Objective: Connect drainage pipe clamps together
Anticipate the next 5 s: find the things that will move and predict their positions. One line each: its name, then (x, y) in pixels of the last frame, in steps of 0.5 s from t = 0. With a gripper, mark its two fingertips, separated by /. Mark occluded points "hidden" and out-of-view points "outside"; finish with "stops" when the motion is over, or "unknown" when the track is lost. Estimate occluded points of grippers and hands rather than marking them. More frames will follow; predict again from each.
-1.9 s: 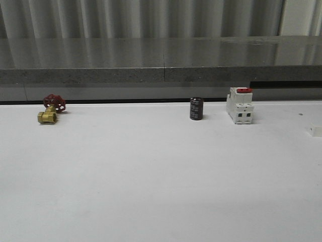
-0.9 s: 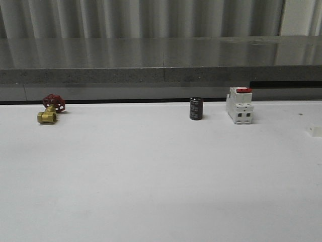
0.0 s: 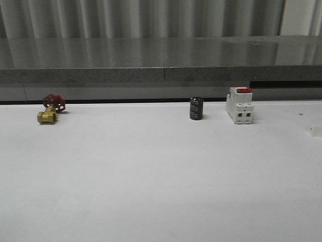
white half-ring pipe clamp: hidden hidden hidden hidden hidden hidden (3, 95) (64, 111) (84, 131) (95, 146) (95, 150)
robot's left gripper: outside outside outside outside outside outside outside (35, 117)/(44, 115) (74, 142)/(83, 141) (74, 149)/(83, 148) (66, 151)/(89, 148)

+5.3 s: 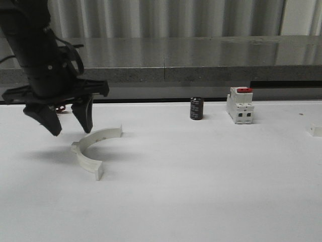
robot's left gripper: (63, 134)/(87, 131) (17, 30)/(44, 28) outside outside outside outside stops

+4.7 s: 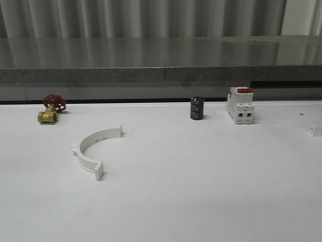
white half-ring pipe clamp: (316, 131) (316, 131) (316, 131) (298, 123) (279, 115) (219, 119) (171, 139) (139, 146) (136, 145) (133, 153) (131, 152)
robot's right gripper: outside outside outside outside outside (232, 122)/(244, 124) (182, 139)/(194, 140) (151, 144)/(163, 145) (150, 142)/(161, 143) (147, 152)/(158, 154) (144, 151)/(155, 153)

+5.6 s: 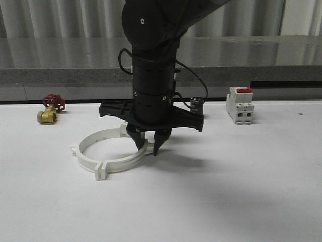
robot's right gripper: (143, 151)/(155, 153) (135, 149)/(158, 153) (166, 96)/(190, 96) (308, 64)/outside outside outside outside outside outside outside outside

